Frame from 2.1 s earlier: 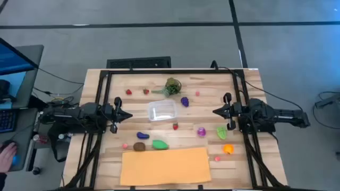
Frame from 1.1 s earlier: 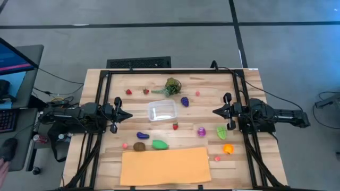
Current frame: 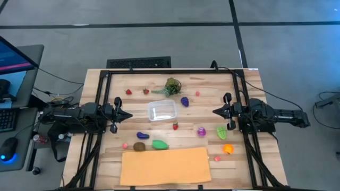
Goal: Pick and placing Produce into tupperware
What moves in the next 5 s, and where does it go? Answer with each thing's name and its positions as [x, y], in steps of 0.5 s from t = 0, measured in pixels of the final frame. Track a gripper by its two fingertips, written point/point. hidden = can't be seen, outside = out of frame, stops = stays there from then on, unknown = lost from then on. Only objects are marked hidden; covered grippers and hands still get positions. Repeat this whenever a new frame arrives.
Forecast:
robot's left gripper: [133, 116]/[133, 116] [133, 116]/[133, 116] [133, 116]/[133, 116] [132, 115]/[132, 115] [132, 112]/[132, 112] [133, 111]/[133, 111] [122, 104]/[122, 104] [121, 102]/[121, 102] [123, 102]/[123, 102] [126, 103]/[126, 103] [128, 104]/[128, 104]

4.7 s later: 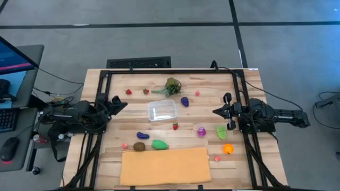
robot's left gripper: [128, 104]/[128, 104] [128, 102]/[128, 102] [127, 101]/[127, 101] [127, 96]/[127, 96] [128, 95]/[128, 95] [128, 95]/[128, 95] [134, 108]/[134, 108] [133, 107]/[133, 107] [133, 107]/[133, 107] [133, 104]/[133, 104] [126, 102]/[126, 102]
robot's right gripper: [212, 111]/[212, 111] [215, 108]/[215, 108] [216, 107]/[216, 107] [215, 106]/[215, 106] [214, 103]/[214, 103] [214, 102]/[214, 102] [215, 102]/[215, 102] [214, 103]/[214, 103] [214, 104]/[214, 104] [213, 100]/[213, 100] [216, 100]/[216, 100]

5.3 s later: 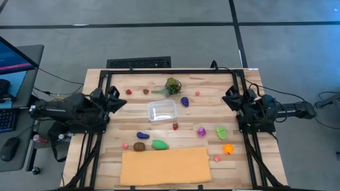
robot's left gripper: [128, 102]/[128, 102] [136, 97]/[136, 97] [133, 86]/[133, 86] [136, 105]/[136, 105] [148, 107]/[148, 112] [143, 108]/[144, 111] [139, 108]/[139, 110] [138, 105]/[138, 107] [136, 103]/[137, 105] stops
robot's right gripper: [221, 98]/[221, 98] [213, 96]/[213, 96] [210, 96]/[210, 96] [213, 101]/[213, 101] [203, 103]/[202, 99] [196, 103]/[196, 98] [201, 102]/[202, 99] [202, 96]/[203, 93] [200, 95]/[203, 92] [198, 94]/[201, 92] [198, 92]/[202, 90]

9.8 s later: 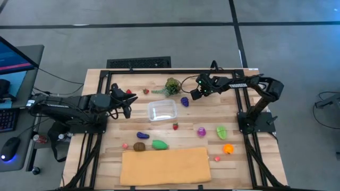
small pink fruit: hidden hidden hidden hidden hidden hidden hidden hidden [178, 100] [170, 106] hidden
robot's right gripper: [196, 95]/[202, 93] [196, 93]/[202, 91] [196, 92]/[201, 91] [197, 92]/[200, 91] [197, 94]/[200, 93] [198, 95]/[201, 94] [198, 92]/[201, 90] [191, 91]/[193, 90] [178, 101]/[179, 99] [169, 106]/[170, 104] [168, 111]/[169, 109]

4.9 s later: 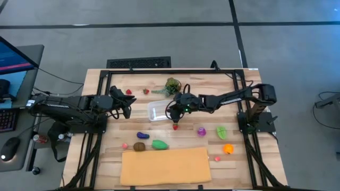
robot's left gripper: [135, 97]/[136, 98] [135, 97]/[136, 99] [134, 97]/[135, 99] [125, 95]/[127, 97] [129, 92]/[131, 94] [133, 81]/[133, 83] [128, 83]/[129, 84] [130, 86]/[131, 87] [126, 82]/[132, 86] [127, 81]/[132, 87] [124, 88]/[127, 94]
robot's right gripper: [167, 110]/[169, 108] [168, 110]/[170, 107] [168, 110]/[171, 107] [174, 107]/[176, 102] [182, 103]/[183, 98] [184, 107]/[185, 101] [185, 112]/[185, 107] stops

